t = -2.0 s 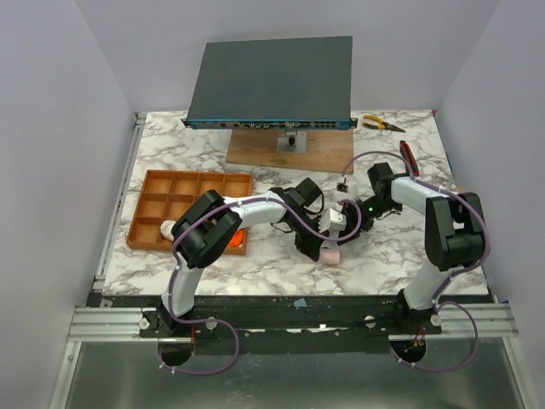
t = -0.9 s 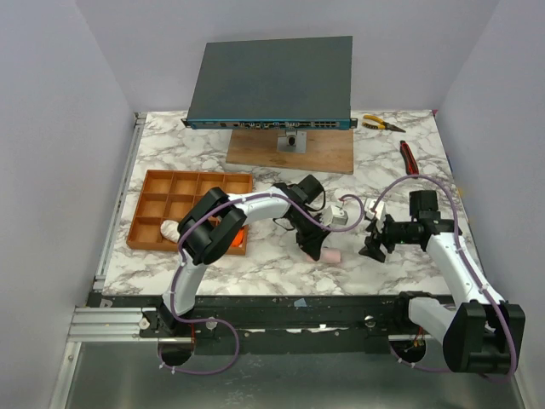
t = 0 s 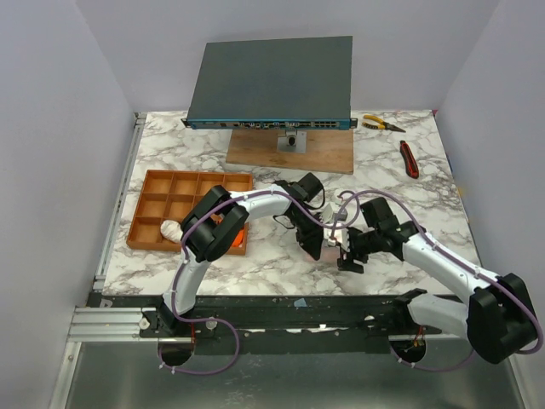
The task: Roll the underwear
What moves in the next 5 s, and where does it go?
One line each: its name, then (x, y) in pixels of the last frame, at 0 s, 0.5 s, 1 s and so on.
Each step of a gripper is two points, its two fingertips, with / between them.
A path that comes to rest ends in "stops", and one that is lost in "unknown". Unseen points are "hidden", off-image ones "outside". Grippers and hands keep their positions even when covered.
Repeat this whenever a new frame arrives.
robot's left gripper: (317, 256)/(318, 259) (317, 256)/(318, 259) (317, 256)/(317, 259) (317, 256)/(317, 258) (316, 256)/(317, 258) (315, 255)/(316, 257) (314, 255)/(315, 257) (313, 256)/(314, 257) (312, 257)/(313, 258) (311, 257)/(313, 259) (304, 250)/(311, 258)
robot's right gripper: (338, 269)/(337, 246) (333, 271)/(331, 249) (330, 267)/(329, 247) (327, 265)/(326, 246) (323, 259)/(322, 247) (323, 260)/(322, 243) (321, 260)/(320, 243) (321, 260)/(320, 243) (318, 258)/(317, 249) (319, 257)/(318, 250) (323, 257)/(323, 251)

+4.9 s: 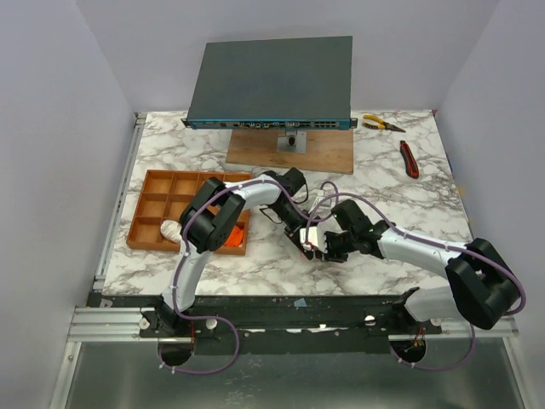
robot's left gripper: (306, 252)/(312, 258) (302, 246)/(308, 254) (300, 244)/(306, 254) (295, 236)/(298, 248) (292, 228)/(293, 245) (292, 218)/(294, 247) (314, 224)/(311, 256) (313, 228)/(310, 257) (316, 226)/(312, 257) (314, 222)/(314, 251) (318, 226)/(317, 252)
robot's right gripper: (322, 258)/(322, 252) (322, 255)/(322, 249) (320, 250)/(320, 244) (328, 249)/(329, 244) (327, 249)/(328, 245) (321, 246)/(322, 242) stops

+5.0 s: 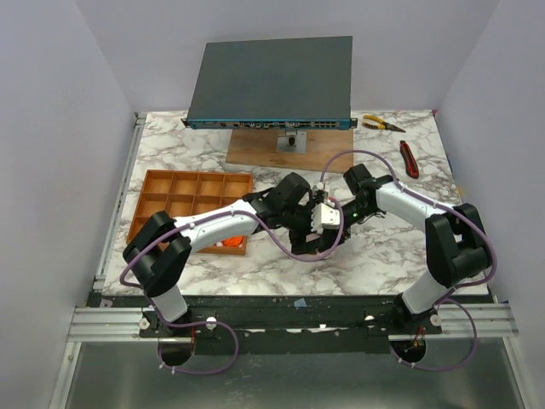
pink underwear: (318, 244) hidden hidden hidden (328, 245) (328, 244) (330, 244) (332, 244) (334, 244) (335, 244) hidden
robot's left gripper: (317, 226)/(317, 253) (317, 230)/(316, 252) (318, 231)/(317, 252) (320, 238)/(320, 249) (321, 228)/(322, 258) (320, 222)/(321, 250) (320, 224)/(320, 251) (320, 223)/(320, 251) (321, 222)/(322, 250) (323, 240)/(323, 248) (324, 241)/(324, 247)

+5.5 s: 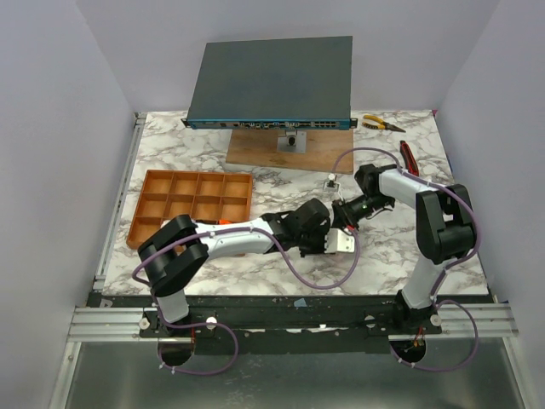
pink underwear: hidden (320, 241) (265, 214) hidden hidden hidden hidden hidden (238, 217) stops
robot's left gripper: (324, 245)/(323, 251) (304, 236)/(304, 242) (252, 212)/(254, 218) (178, 204)/(181, 209) (182, 196)/(185, 202) (220, 194)/(220, 200) (230, 197)/(228, 202) (233, 202)/(231, 207) (236, 203)/(233, 208) stops
robot's right gripper: (326, 245)/(327, 241) (329, 229)/(331, 222) (326, 220)/(331, 209) (313, 220)/(318, 206) (311, 221)/(316, 207) (312, 223)/(318, 209) (312, 224)/(319, 211) (312, 224)/(319, 211) (312, 225)/(319, 212) (311, 226)/(318, 212) (267, 230)/(276, 214)

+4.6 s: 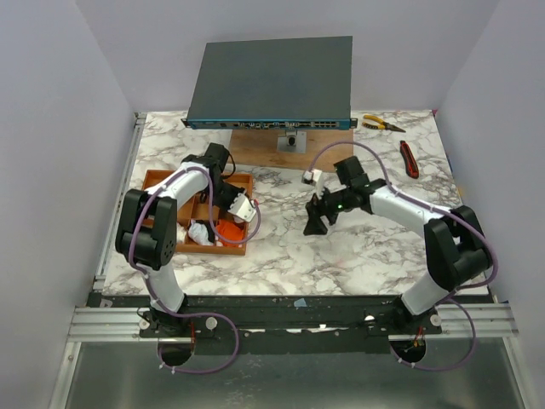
pink underwear: (240, 217) (239, 216) (238, 216) (237, 214) (238, 214) (241, 216) (251, 215) (272, 205) (278, 197) (276, 202) (277, 203)
wooden compartment tray: (191, 211) (191, 211) (191, 211) (191, 211) (191, 218) (192, 231) (203, 239) (229, 222) (233, 225) (239, 232) (239, 232)
white rolled cloth: (174, 231) (174, 231) (174, 231) (174, 231) (176, 240) (182, 258) (198, 266) (226, 245) (232, 248) (240, 255) (240, 255)
grey and black rolled cloth: (202, 233) (202, 233) (202, 233) (202, 233) (205, 237) (211, 247) (226, 250) (255, 231) (259, 234) (267, 239) (267, 239)
orange rolled cloth: (230, 233) (230, 233) (230, 233) (230, 233) (232, 234) (238, 236) (250, 234) (280, 221) (283, 222) (290, 227) (290, 227)
robot's left gripper: (238, 205)/(235, 209) (238, 204)/(236, 209) (238, 204)/(236, 209) (236, 204)/(234, 209) (236, 204)/(234, 209) (238, 204)/(236, 209) (246, 207)/(245, 212) (262, 202)/(262, 208) (267, 193)/(268, 198) (271, 202)/(273, 207) (267, 204)/(270, 208)
robot's right gripper: (303, 233)/(310, 217) (257, 226)/(269, 212) (241, 228)/(256, 219) (238, 226)/(252, 219) (241, 226)/(252, 221) (249, 221)/(250, 221) (259, 219)/(260, 218) (287, 204)/(288, 204) (290, 208)/(291, 208) (295, 212)/(296, 212) (296, 213)/(296, 212)

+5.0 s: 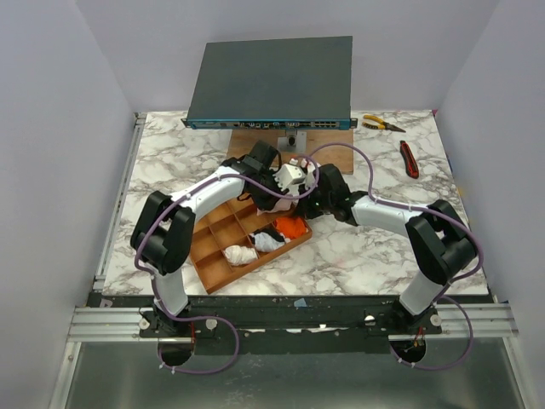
pink underwear: (277, 204) (275, 201) (284, 191) (287, 204) (290, 209) stops
wooden compartment tray: (239, 232) (240, 231) (240, 231) (247, 237) stops
white rolled cloth: (240, 255) (241, 254) (241, 254) (249, 260) (252, 263) stops
grey and black rolled cloth: (267, 239) (268, 239) (268, 239) (275, 244) stops
orange rolled cloth: (290, 227) (292, 227) (292, 227) (298, 231) stops
robot's left gripper: (268, 203)/(271, 208) (268, 203)/(271, 207) (277, 191)/(281, 194) (277, 207)/(281, 211) (282, 210)/(285, 213) stops
robot's right gripper: (296, 212)/(296, 212) (296, 212)/(297, 212) (297, 212)/(298, 212) (304, 216)/(304, 216) (304, 217)/(305, 217) (305, 217)/(306, 217) (301, 214)/(309, 210) (303, 204)/(311, 203) (299, 201)/(306, 201) (297, 204)/(302, 204) (297, 205)/(302, 205)

